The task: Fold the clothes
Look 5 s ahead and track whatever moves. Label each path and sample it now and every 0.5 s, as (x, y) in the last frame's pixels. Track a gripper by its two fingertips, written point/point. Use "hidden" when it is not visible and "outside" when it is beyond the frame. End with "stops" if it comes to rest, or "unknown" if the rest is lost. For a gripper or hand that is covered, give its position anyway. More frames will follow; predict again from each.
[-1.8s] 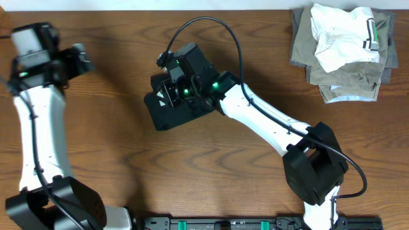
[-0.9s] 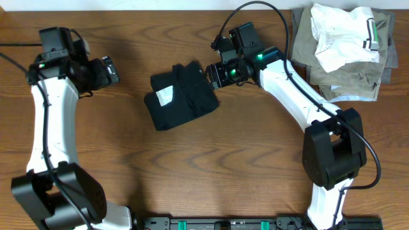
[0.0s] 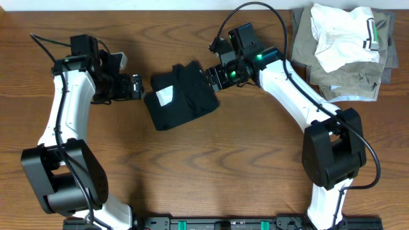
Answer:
black garment with white label: (182, 97) (182, 97) (182, 97) (182, 97) (183, 96) (186, 94) (189, 91) (219, 79) stops
robot's left gripper: (117, 93)/(144, 92) (117, 86)/(144, 84) (117, 86)/(144, 84) (117, 86)/(144, 84) (117, 86)/(144, 84) (117, 86)/(144, 85) (117, 86)/(144, 85) (117, 83)/(144, 81) (107, 76)/(134, 74) (85, 81)/(113, 73) (85, 81)/(113, 73)
robot's right gripper: (203, 84)/(218, 78) (189, 102)/(192, 100) (200, 101)/(204, 101) (209, 98)/(214, 97) (218, 103)/(222, 103) (219, 96)/(223, 95) (221, 84)/(221, 84) (249, 58)/(262, 56) (219, 72)/(236, 57) (200, 101)/(213, 78) (200, 109)/(212, 86)

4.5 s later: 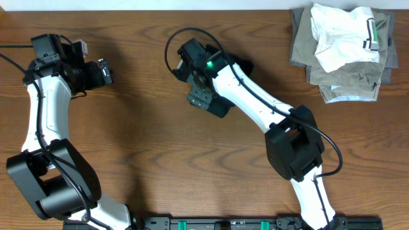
black garment with white label: (219, 79) (219, 79) (219, 79) (222, 75) (226, 70) (230, 65) (238, 48) (255, 28) (277, 7) (330, 1) (355, 1)
robot's right gripper: (200, 101)/(213, 78) (200, 109)/(212, 86) (199, 110)/(210, 88) (201, 109)/(208, 94) (207, 97)/(207, 96) (218, 79)/(218, 79) (228, 48)/(228, 47) (251, 17)/(251, 16) outside outside outside

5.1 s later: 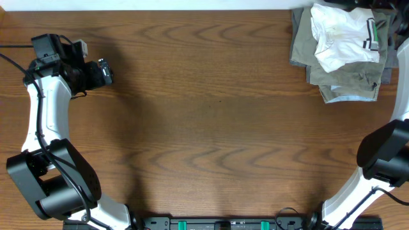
black garment with white label: (358, 1) (348, 15) (345, 30) (340, 43) stops
robot's right gripper: outside outside (354, 52)/(369, 19) (335, 68)/(350, 36) (347, 5)/outside (330, 11)/(361, 10) (322, 28)/(349, 29) (327, 23)/(356, 24) outside outside (346, 1)/outside

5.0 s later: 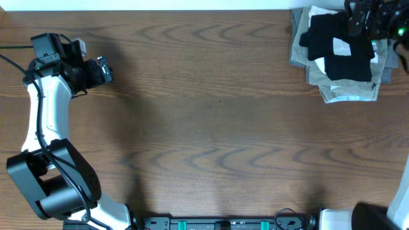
robot's left gripper: (85, 80)/(112, 71) (85, 80)/(112, 71) (85, 80)/(112, 71) (85, 80)/(112, 71) (85, 80)/(112, 71) (85, 80)/(112, 71) (85, 80)/(112, 71) (71, 69)/(102, 60) (58, 71)/(97, 64) (85, 102)/(124, 102) (111, 115)/(148, 122)
robot's right gripper: (346, 1)/outside (337, 50)/(384, 50) (324, 110)/(361, 116) (317, 122)/(351, 129) stops

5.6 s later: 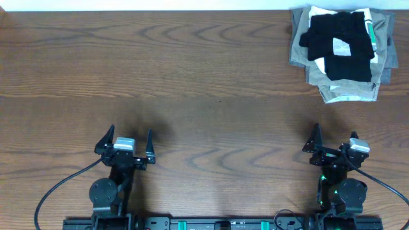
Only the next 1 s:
robot's left gripper: (116, 125)/(150, 130) (107, 129)/(141, 128) (107, 129)/(141, 128)

